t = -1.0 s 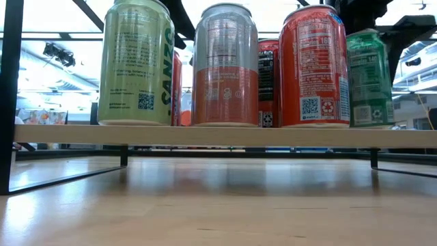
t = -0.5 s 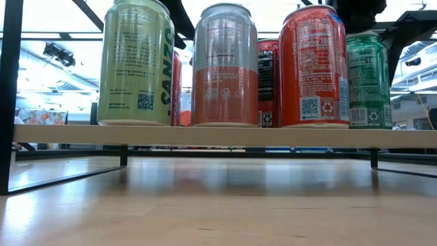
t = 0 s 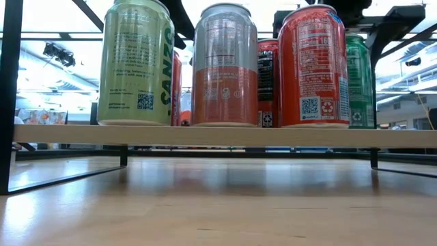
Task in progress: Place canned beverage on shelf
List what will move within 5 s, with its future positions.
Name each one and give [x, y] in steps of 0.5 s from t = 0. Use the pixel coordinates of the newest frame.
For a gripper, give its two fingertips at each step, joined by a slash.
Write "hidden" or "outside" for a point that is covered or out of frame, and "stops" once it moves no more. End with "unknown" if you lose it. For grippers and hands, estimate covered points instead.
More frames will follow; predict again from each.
robot's left gripper: [186, 46]/[198, 38] [185, 47]/[197, 38] [182, 50]/[193, 43] [182, 50]/[194, 42] [182, 50]/[194, 42] [182, 50]/[193, 42] [182, 50]/[194, 42] [186, 46]/[198, 37] [191, 21]/[203, 15] [170, 28]/[174, 14] [156, 46]/[159, 36]
robot's right gripper: [366, 84]/[310, 82] [351, 73]/[303, 70] [326, 12]/[296, 27] outside/[311, 11] [349, 15]/[317, 26] [355, 51]/[324, 48] [349, 70]/[322, 61] [341, 38]/[314, 37] outside/[303, 10] [323, 9]/[317, 25] [337, 24]/[334, 38]

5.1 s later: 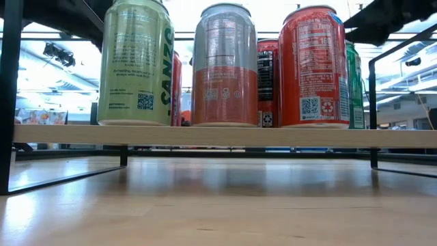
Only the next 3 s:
robot's left gripper: [151, 47]/[155, 39] [132, 51]/[133, 46] [130, 63]/[123, 52] [127, 74]/[115, 59] stops
robot's right gripper: [341, 26]/[338, 40] [355, 21]/[353, 40] [340, 23]/[340, 43] [338, 29]/[338, 51] stops

